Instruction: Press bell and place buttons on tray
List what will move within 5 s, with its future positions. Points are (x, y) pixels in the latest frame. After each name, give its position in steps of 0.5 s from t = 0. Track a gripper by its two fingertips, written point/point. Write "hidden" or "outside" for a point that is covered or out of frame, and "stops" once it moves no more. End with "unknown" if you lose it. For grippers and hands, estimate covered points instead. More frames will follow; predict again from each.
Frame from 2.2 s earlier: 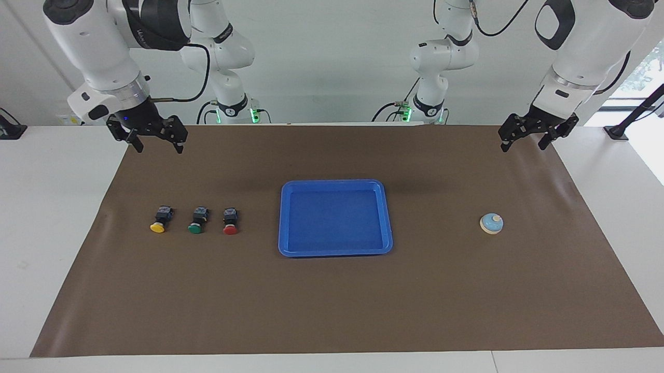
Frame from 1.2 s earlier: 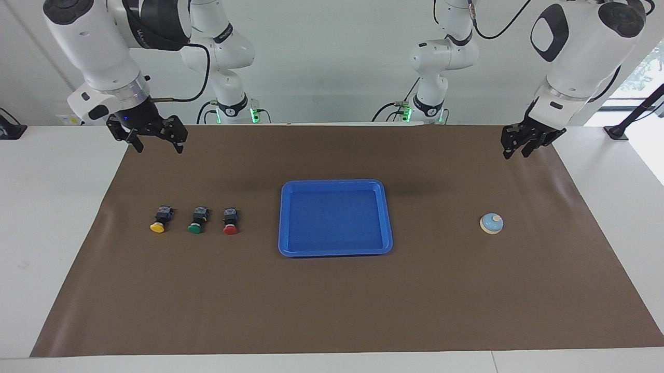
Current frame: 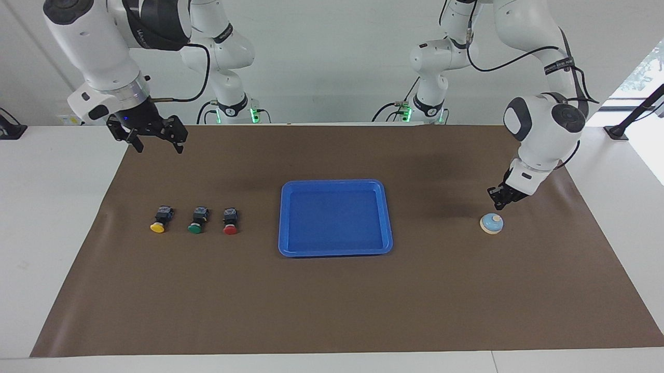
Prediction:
robot's left gripper: (502, 207)/(502, 207) (500, 217)/(500, 216) (498, 218)/(498, 218) (516, 197)/(522, 197) (511, 159)/(542, 155) (509, 144)/(541, 141) (504, 145)/(536, 142) stops
robot's right gripper: (141, 149)/(178, 150) (141, 149)/(178, 150) (141, 149)/(178, 150) (141, 149)/(178, 150) (141, 149)/(178, 150) (141, 149)/(178, 150) (138, 149)/(175, 150) (124, 154)/(159, 157) (105, 178)/(138, 183) (129, 203)/(161, 205) (146, 205)/(176, 205)

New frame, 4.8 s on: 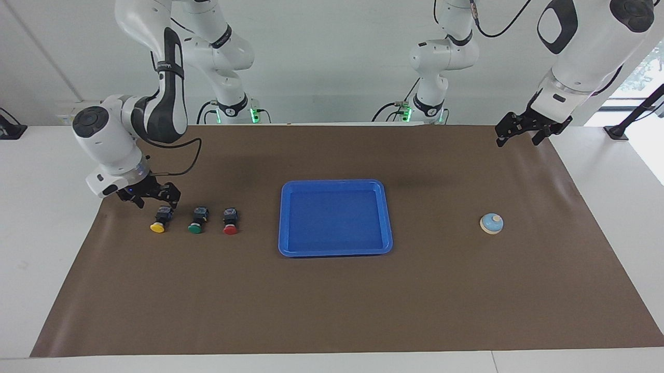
yellow push button: (161, 219) (161, 219) (161, 219) (162, 219) (170, 218) (213, 209) (279, 206) (305, 213) stops
robot's right gripper: (142, 206)/(173, 206) (143, 205)/(173, 205) (145, 213)/(173, 214) (149, 215)/(172, 215) (165, 218)/(178, 218) (209, 204)/(223, 204) (273, 201)/(287, 202) (305, 210)/(317, 211) (301, 210)/(313, 211) (286, 205)/(314, 207) (217, 211)/(248, 213)

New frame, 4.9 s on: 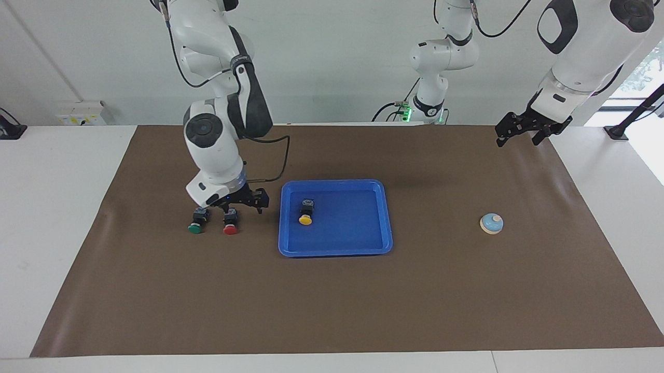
green push button: (198, 220) (198, 220) (198, 220) (198, 220) (196, 221) (242, 215) (280, 212) (315, 211) (327, 210) stops
robot's right gripper: (228, 211)/(259, 211) (185, 213)/(215, 216) (184, 214)/(212, 217) (183, 213)/(210, 216) (191, 217)/(203, 218) (231, 213)/(244, 212) (300, 201)/(313, 202) (319, 206)/(331, 207) (321, 206)/(333, 207) (322, 205)/(335, 206) (282, 200)/(312, 202)

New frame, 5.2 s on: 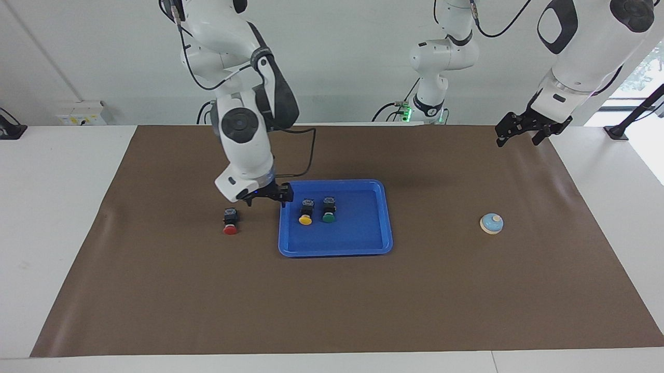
red push button: (230, 221) (230, 221) (230, 221) (230, 221) (231, 221) (238, 219) (266, 212) (329, 203) (342, 205) (348, 209) (353, 213)
robot's right gripper: (248, 204)/(279, 206) (208, 218)/(238, 218) (210, 217)/(239, 216) (209, 217)/(238, 217) (216, 219)/(244, 218) (226, 221)/(238, 221) (254, 213)/(267, 212) (324, 199)/(337, 199) (346, 207)/(358, 207) (340, 209)/(364, 210) (312, 200)/(343, 202)

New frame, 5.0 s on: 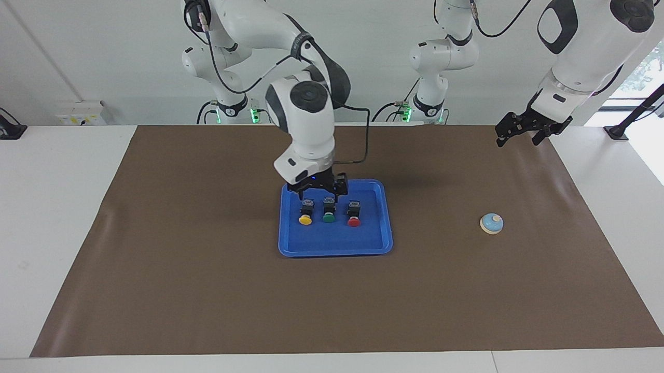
robot's left gripper: (503, 143)/(536, 140) (504, 143)/(536, 140) (507, 152)/(531, 149) (510, 195)/(510, 195) (505, 218)/(505, 218) (503, 220)/(504, 220) (506, 199)/(520, 197) (495, 157)/(526, 154) (486, 152)/(517, 150) stops
robot's right gripper: (305, 198)/(337, 201) (214, 177)/(252, 176) (155, 151)/(194, 150) (136, 150)/(173, 150) (134, 150)/(172, 150) (138, 149)/(176, 148) (140, 149)/(177, 148) (147, 149)/(184, 148) stops

